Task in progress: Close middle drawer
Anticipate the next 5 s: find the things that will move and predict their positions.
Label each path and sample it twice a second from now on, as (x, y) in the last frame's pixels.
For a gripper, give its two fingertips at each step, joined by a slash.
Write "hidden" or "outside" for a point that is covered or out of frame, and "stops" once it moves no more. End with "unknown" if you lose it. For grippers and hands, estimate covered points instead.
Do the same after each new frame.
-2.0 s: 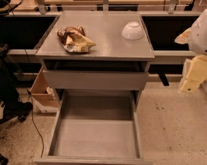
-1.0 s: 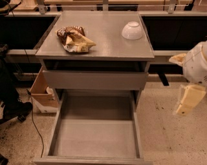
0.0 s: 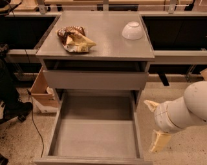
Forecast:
grey drawer: (95, 128) (95, 128) (95, 128) (95, 128) (95, 128) (95, 128) (95, 128) (95, 125) (96, 119) (96, 114) (96, 112)
robot gripper: (144, 102)/(151, 152) (141, 105)/(147, 155) (131, 116)/(136, 164) (125, 124)/(129, 164) (120, 132)/(122, 164) (114, 133)/(115, 164) (108, 132)/(107, 164) (105, 138)/(103, 159) (100, 138)/(99, 144) (98, 131)/(97, 135) (96, 124)/(95, 130)

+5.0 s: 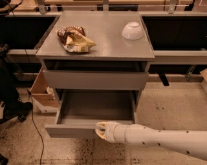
grey drawer: (96, 112) (96, 112) (96, 112) (96, 112) (96, 110) (97, 107) (97, 104) (97, 101) (97, 100) stops
robot gripper: (96, 124)/(95, 130) (96, 131)/(95, 135) (96, 131)/(96, 135) (97, 130)/(97, 134) (99, 129)/(99, 132) (98, 122)/(97, 125) (96, 115)/(95, 118) (92, 108)/(91, 110) (89, 104)/(88, 106) (88, 104)/(87, 107) (86, 105)/(86, 108)

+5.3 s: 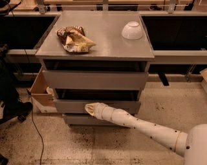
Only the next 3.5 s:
robot gripper: (86, 105)/(85, 108) (88, 107)/(87, 110) (90, 110)/(89, 112) (89, 106)/(88, 108) (89, 103)/(89, 106) (89, 102)/(89, 104) (95, 107)/(95, 110) (104, 116)/(103, 120)

